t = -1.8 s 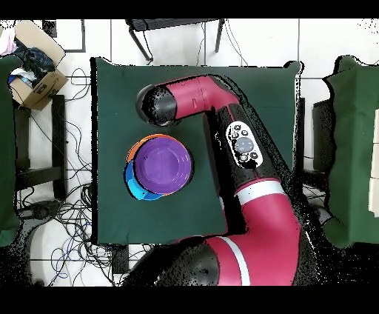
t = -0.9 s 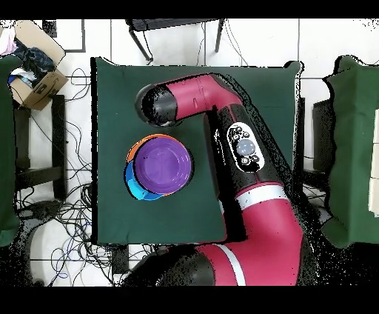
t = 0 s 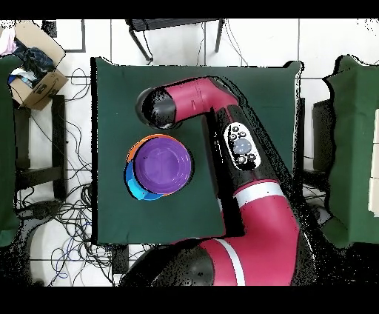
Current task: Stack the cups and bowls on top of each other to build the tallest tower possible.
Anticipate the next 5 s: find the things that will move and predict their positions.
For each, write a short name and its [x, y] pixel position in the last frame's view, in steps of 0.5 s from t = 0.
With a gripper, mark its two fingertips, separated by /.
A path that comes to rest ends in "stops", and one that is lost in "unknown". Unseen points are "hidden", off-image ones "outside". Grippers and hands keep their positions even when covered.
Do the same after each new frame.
orange cup: hidden hidden hidden hidden [172, 109] hidden hidden hidden [179, 100] [181, 98] hidden
gripper: [160, 103]/[172, 102] [162, 105]/[173, 104] [161, 110]/[172, 109] [161, 114]/[171, 112] [160, 117]/[170, 115] [162, 116]/[168, 115] [166, 109]/[166, 109] [166, 108]/[166, 108] [168, 100]/[168, 100] [172, 96]/[172, 96] [174, 93]/[174, 93]

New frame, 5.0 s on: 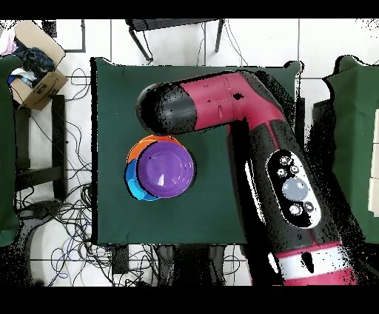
gripper: [174, 93]/[174, 93] [171, 98]/[171, 98] [165, 120]/[165, 120] [161, 140]/[161, 140] [160, 153]/[160, 153] [160, 159]/[160, 159] [159, 164]/[159, 164] [156, 163]/[156, 163] [153, 163]/[153, 163] [153, 162]/[153, 162] [149, 165]/[158, 161]

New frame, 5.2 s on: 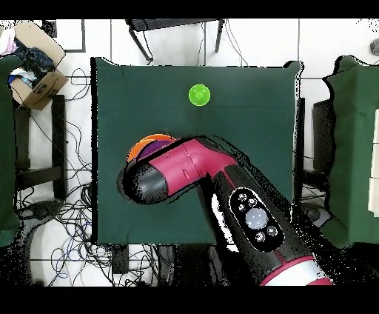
gripper: [148, 166]/[160, 162] [148, 167]/[160, 163] [148, 168]/[162, 165] [157, 155]/[173, 153] [151, 115]/[165, 110] [148, 99]/[160, 95] [150, 101]/[162, 96] [163, 98]/[175, 94] [182, 92]/[194, 88] [189, 91]/[199, 86] [187, 96]/[197, 91]

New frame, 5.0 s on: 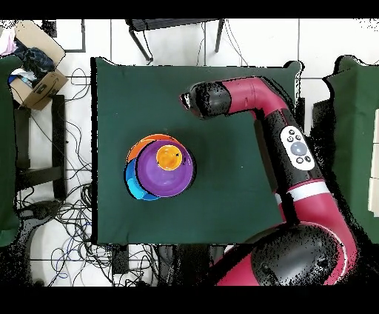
green cup: hidden hidden [200, 95] [198, 96] [194, 101] [202, 96] [203, 102] [201, 110] [200, 111] [202, 106] [197, 106]
gripper: [187, 96]/[197, 90] [187, 99]/[197, 93] [186, 100]/[196, 95] [183, 104]/[192, 100] [178, 109]/[188, 104] [189, 99]/[189, 99] [192, 107]/[192, 107] [192, 119]/[192, 119] [189, 124]/[189, 124] [193, 117]/[193, 117] [190, 112]/[190, 112]

